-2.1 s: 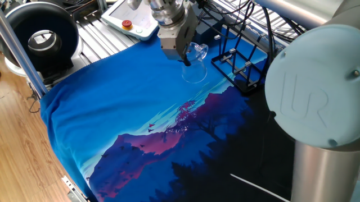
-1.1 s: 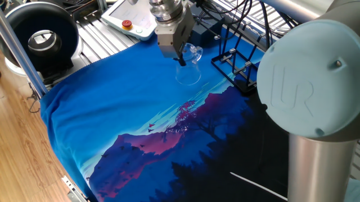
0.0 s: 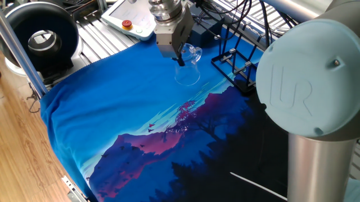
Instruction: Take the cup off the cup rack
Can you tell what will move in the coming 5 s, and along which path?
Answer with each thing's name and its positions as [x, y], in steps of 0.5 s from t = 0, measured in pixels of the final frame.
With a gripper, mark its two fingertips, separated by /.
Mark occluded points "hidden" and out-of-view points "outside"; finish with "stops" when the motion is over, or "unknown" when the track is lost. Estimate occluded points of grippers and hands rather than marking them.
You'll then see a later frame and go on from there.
clear glass mug: [188, 65] [190, 59] [189, 57] [184, 58] [177, 59] [175, 59] [174, 59] [172, 60] [170, 61] [167, 65] [169, 68]
gripper: [187, 57]/[188, 55] [190, 51]/[191, 50] [189, 52]/[189, 51] [181, 53]/[182, 51] [173, 55]/[174, 53] [169, 57]/[169, 55] [164, 62]/[168, 51] [159, 69]/[166, 48] [155, 71]/[164, 46] [153, 71]/[161, 51] [155, 73]/[163, 53]

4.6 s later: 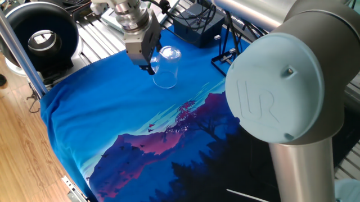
clear glass mug: [166, 67] [169, 69] [175, 70] [187, 68] [202, 63] [204, 66] [202, 70] [201, 74] stops
gripper: [153, 71]/[161, 51] [155, 74]/[163, 53] [164, 75]/[173, 54] [179, 70]/[186, 55] [186, 71]/[192, 56] [186, 71]/[193, 56] [170, 55]/[176, 41] [164, 39]/[169, 28] [162, 34]/[170, 25] [157, 36]/[166, 29] [181, 38]/[187, 30]

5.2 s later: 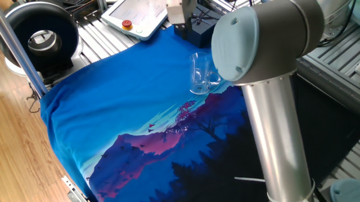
gripper: [186, 41]/[191, 33] [189, 45]/[195, 38] [185, 47]/[193, 41] [190, 51]/[197, 46] [191, 55]/[195, 52] [189, 58]/[194, 55] [191, 59]/[196, 56] [191, 61]/[196, 58] [192, 62]/[195, 60] [192, 62]/[195, 61] [192, 58]/[193, 58]

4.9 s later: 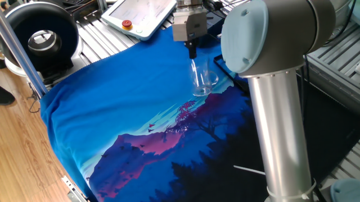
clear glass mug: [201, 75] [197, 76] [198, 80] [199, 82] [200, 83] [200, 83] [201, 84] [205, 85] [209, 83] [209, 79] [195, 70]
gripper: [192, 59]/[193, 59] [184, 60]/[191, 57] [180, 64]/[187, 60] [183, 68]/[189, 64] [178, 70]/[183, 67] [179, 72]/[181, 72] [182, 74]/[183, 73] [186, 74]/[186, 74] [192, 71]/[192, 71] [194, 64]/[194, 64] [190, 55]/[191, 54]

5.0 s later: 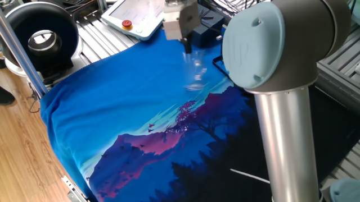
clear glass mug: [195, 70] [176, 67] [176, 68] [176, 68] [176, 68] [177, 69] [177, 69] [178, 69] [177, 71] stops
gripper: [189, 54]/[190, 53] [174, 46]/[175, 45] [164, 47]/[167, 45] [167, 45]/[171, 40] [164, 50]/[168, 46] [168, 53]/[170, 52] [170, 56]/[172, 54] [170, 55]/[172, 53] [168, 55]/[168, 55] [170, 53]/[171, 53] [173, 55]/[174, 54]

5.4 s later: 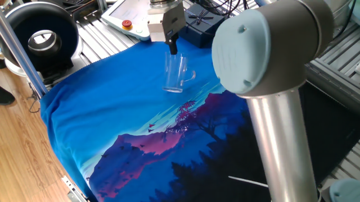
gripper: [175, 55]/[176, 54] [169, 59]/[171, 58] [171, 59]/[172, 58] [172, 59]/[173, 58] [172, 62]/[173, 61] [171, 64]/[173, 63] [172, 62]/[173, 61] [171, 63]/[173, 62] [169, 64]/[170, 63] [170, 63]/[171, 62] [166, 60]/[170, 56]

